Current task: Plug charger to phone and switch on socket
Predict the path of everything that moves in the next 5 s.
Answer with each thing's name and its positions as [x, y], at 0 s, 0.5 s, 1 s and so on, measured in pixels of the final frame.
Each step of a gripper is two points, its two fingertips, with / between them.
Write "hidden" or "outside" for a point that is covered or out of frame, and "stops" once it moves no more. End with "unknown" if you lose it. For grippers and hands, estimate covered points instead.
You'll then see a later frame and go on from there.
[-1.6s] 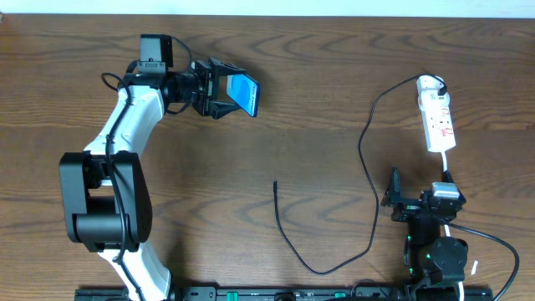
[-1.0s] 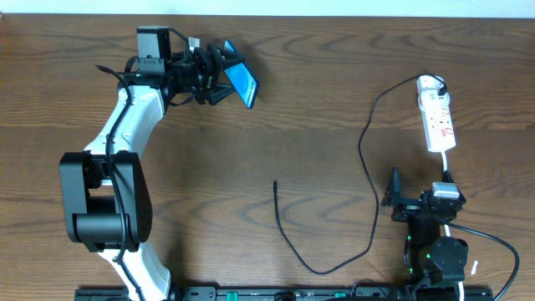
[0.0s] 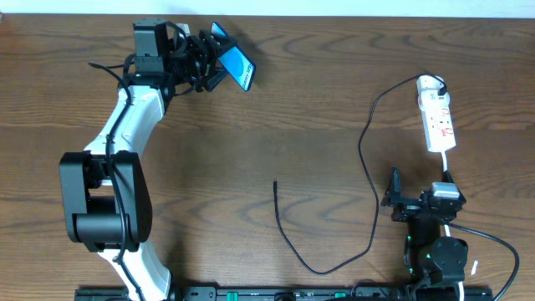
blue-screen smartphone: [233, 57] [233, 54] [232, 50] [232, 47] [231, 46] [231, 46] [240, 45] [250, 44] stops
robot's left gripper: [229, 65]/[237, 43] [230, 61]/[235, 37] [230, 56]/[235, 33] [230, 56]/[235, 33] [230, 56]/[235, 32] [229, 56]/[234, 32] [231, 55]/[235, 31] [248, 54]/[253, 30] stops
robot's right gripper: [397, 169]/[444, 173] [397, 169]/[445, 173] [398, 163]/[448, 164] [390, 160]/[441, 153] [352, 126]/[393, 101] [323, 95]/[348, 59] [295, 99]/[318, 64] [298, 90]/[323, 61] [308, 98]/[319, 65] [294, 105]/[306, 75] [285, 102]/[298, 71]

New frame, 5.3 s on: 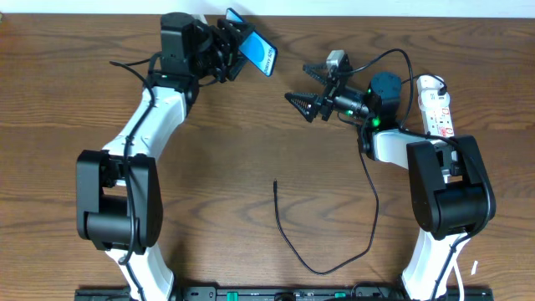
blue-screen smartphone: [252, 42] [261, 44] [270, 47] [279, 49] [287, 52] [292, 54] [297, 56] [301, 58] stops
robot's left gripper: [251, 53]/[258, 29] [259, 55]/[267, 31] [268, 56]/[277, 33] [275, 59]/[285, 36] [286, 63]/[297, 41] [288, 65]/[298, 41] [298, 69]/[308, 46] stops
robot's right gripper: [286, 93]/[302, 68] [287, 90]/[303, 67] [287, 88]/[304, 63] [287, 89]/[304, 63] [289, 85]/[305, 62] [291, 77]/[311, 55] [292, 73]/[310, 54] [295, 69]/[308, 55] [293, 69]/[302, 59] [296, 65]/[301, 60] [299, 62]/[302, 60]

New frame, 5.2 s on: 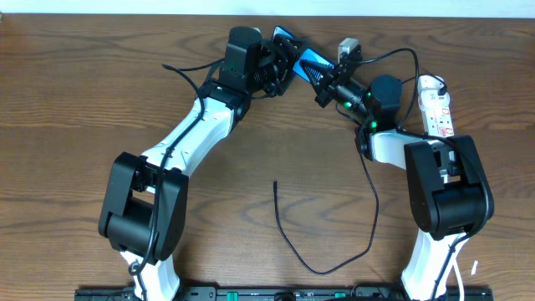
blue-screen smartphone: [303, 58] [302, 59] [311, 57] [335, 48] [338, 45] [320, 49] [305, 53] [294, 56] [286, 60] stops
robot's left gripper: [300, 69]/[311, 45] [299, 70]/[311, 45] [299, 73]/[313, 42] [297, 66]/[310, 36] [281, 60]/[292, 29] [280, 63]/[292, 32] [280, 62]/[293, 32] [276, 61]/[289, 31] [276, 60]/[288, 31] [278, 54]/[285, 37] [279, 51]/[284, 41]
robot's right gripper: [302, 60]/[302, 60] [302, 60]/[302, 60] [308, 60]/[308, 60] [339, 49]/[339, 49] [342, 46]/[342, 46] [323, 50]/[323, 51] [304, 56]/[304, 56] [299, 57]/[299, 57] [288, 62]/[288, 62] stops

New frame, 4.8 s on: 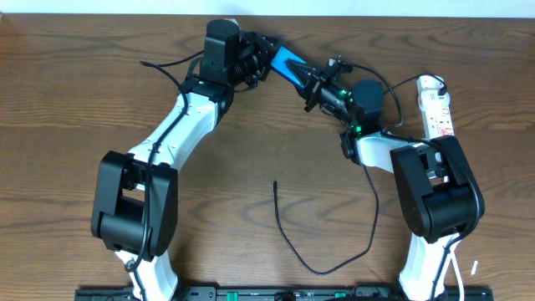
blue-screen smartphone: [283, 61] [283, 61] [283, 61] [283, 61] [283, 60] [281, 59] [256, 51] [234, 51] [221, 54] [216, 55] [216, 55]
robot's left gripper: [279, 52]/[284, 40] [279, 51]/[284, 41] [280, 50]/[283, 43] [280, 49]/[282, 44] [281, 48]/[281, 47] [279, 47]/[279, 46] [247, 37]/[248, 36] [226, 37]/[226, 36] [213, 41]/[213, 40] stops
robot's right gripper: [286, 62]/[286, 63] [286, 63]/[286, 63] [285, 63]/[285, 63] [285, 63]/[285, 63] [285, 62]/[285, 63] [288, 51]/[275, 79] [298, 45]/[284, 76] [298, 48]/[292, 70] [289, 60]/[290, 73] [278, 83]/[292, 101] [263, 110]/[298, 118]

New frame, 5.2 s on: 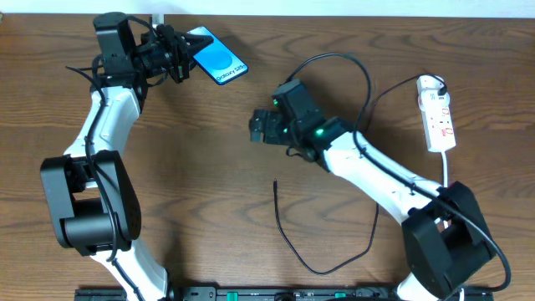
robot's right gripper: [251, 123]/[288, 126] [261, 146]/[292, 147] [275, 171]/[309, 167] [274, 189]/[308, 183] [272, 194]/[307, 187] [271, 196]/[303, 189] [276, 203]/[303, 197] [274, 194]/[299, 188] [276, 190]/[296, 186] [283, 187]/[290, 186] [287, 186]/[288, 186]

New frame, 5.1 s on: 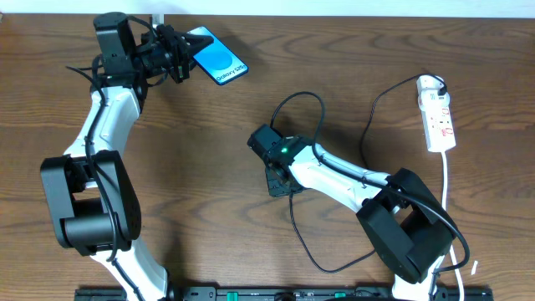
blue-screen smartphone: [216, 55] [216, 55] [216, 55] [213, 50] [210, 43] [210, 41] [210, 40] [209, 37] [210, 36] [213, 36] [217, 37]
black charger cable: [357, 188] [356, 182] [340, 148] [339, 142] [340, 141] [341, 141] [338, 146] [333, 146] [330, 146] stops
robot's left gripper: [213, 42]/[213, 40] [213, 42]/[213, 41] [213, 42]/[213, 40] [209, 32]/[209, 31] [209, 30]/[209, 28] [208, 24]/[208, 23] [207, 22]/[208, 21] [208, 14]/[208, 14] [218, 16]/[219, 16] stops
robot's right gripper: [288, 186]/[288, 186] [290, 172]/[290, 172] [277, 97]/[277, 97] [269, 79]/[269, 79] [272, 82]/[272, 82] [294, 75]/[294, 75] [266, 92]/[266, 92] [251, 93]/[251, 93] [246, 94]/[246, 94] [245, 91]/[245, 91] [240, 94]/[240, 94]

